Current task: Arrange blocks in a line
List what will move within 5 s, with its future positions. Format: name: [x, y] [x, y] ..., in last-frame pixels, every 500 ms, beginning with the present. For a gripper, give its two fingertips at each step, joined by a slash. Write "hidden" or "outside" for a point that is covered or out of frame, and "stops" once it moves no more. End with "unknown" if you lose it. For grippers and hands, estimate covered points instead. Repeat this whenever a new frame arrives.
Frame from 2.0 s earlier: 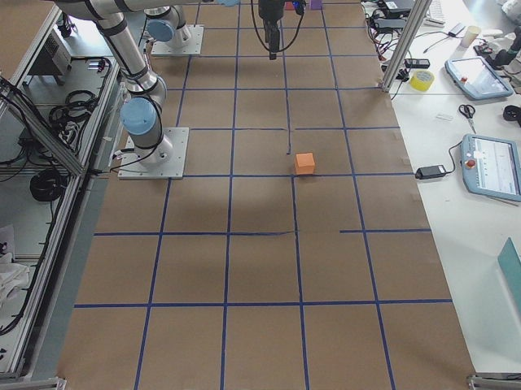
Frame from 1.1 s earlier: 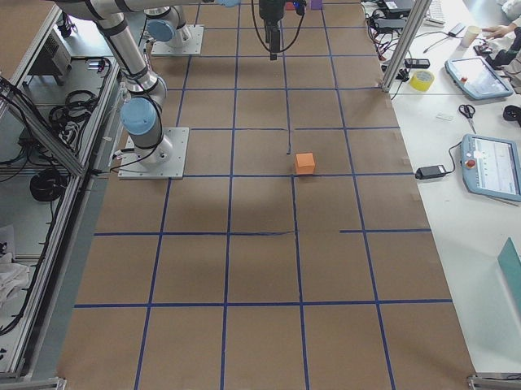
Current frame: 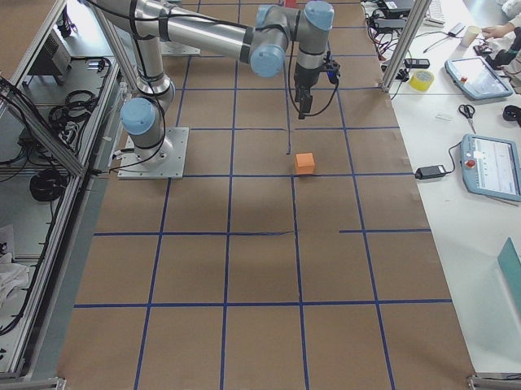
orange block: [304, 163] [304, 163] [304, 163] [304, 163] [308, 159] [312, 155] [314, 132] [311, 101] [301, 79] [296, 70] [296, 71]
robot's right gripper: [300, 107]/[303, 123] [308, 141]/[314, 156] [306, 151]/[312, 167] [304, 154]/[309, 170] [304, 161]/[307, 172] [309, 152]/[312, 163] [314, 127]/[316, 137] [313, 91]/[314, 100] [301, 71]/[301, 80] [295, 68]/[295, 76] [295, 69]/[295, 77]

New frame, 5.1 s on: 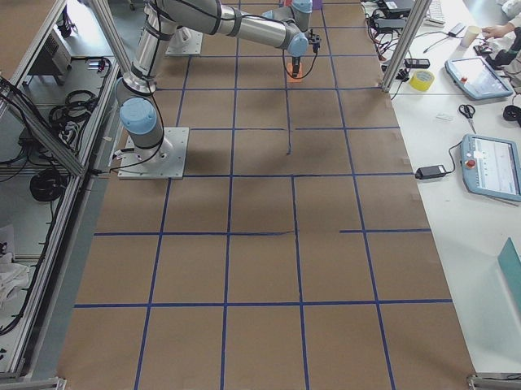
robot's left gripper: outside outside outside outside outside outside [291, 3]/[293, 14] [295, 24]/[298, 35] [299, 45]/[302, 56] [298, 60]/[300, 72] [296, 68]/[298, 80]
robot's right gripper: [294, 70]/[294, 77] [295, 73]/[295, 81] [296, 74]/[296, 82] [296, 75]/[297, 83] [296, 75]/[297, 84] [299, 71]/[300, 84] [304, 72]/[306, 87] [298, 64]/[300, 80] [267, 37]/[268, 54] [284, 34]/[286, 50] [291, 36]/[294, 53]

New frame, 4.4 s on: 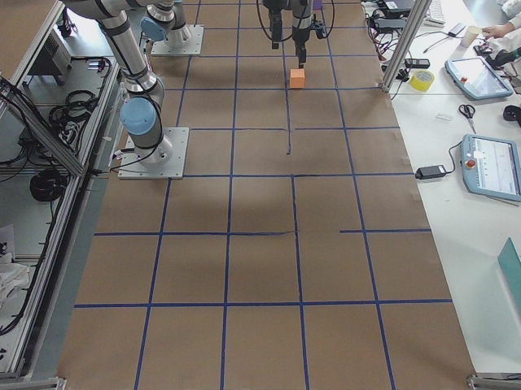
orange block: [297, 78] [297, 78] [297, 78] [297, 78] [302, 60] [307, 42] hidden hidden hidden hidden hidden
robot's left gripper: [298, 58]/[301, 69] [296, 65]/[299, 78] [295, 72]/[297, 84] [296, 76]/[297, 86] [300, 70]/[302, 77] [305, 43]/[307, 49] [303, 13]/[304, 19] outside/[302, 2] stops
robot's right gripper: [276, 33]/[278, 49] [291, 36]/[294, 52] [290, 37]/[294, 54] [286, 43]/[289, 60] [283, 43]/[286, 58] stops

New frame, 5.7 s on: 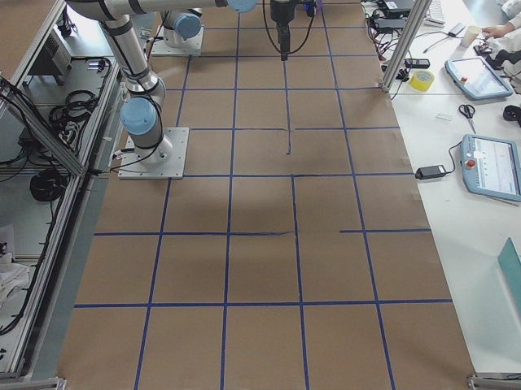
robot's left gripper: outside/[302, 3] [302, 2]/[303, 6] [302, 5]/[303, 9] [301, 5]/[302, 10] [301, 5]/[302, 9] [301, 5]/[302, 10] [301, 4]/[302, 10] outside/[303, 0] outside outside outside

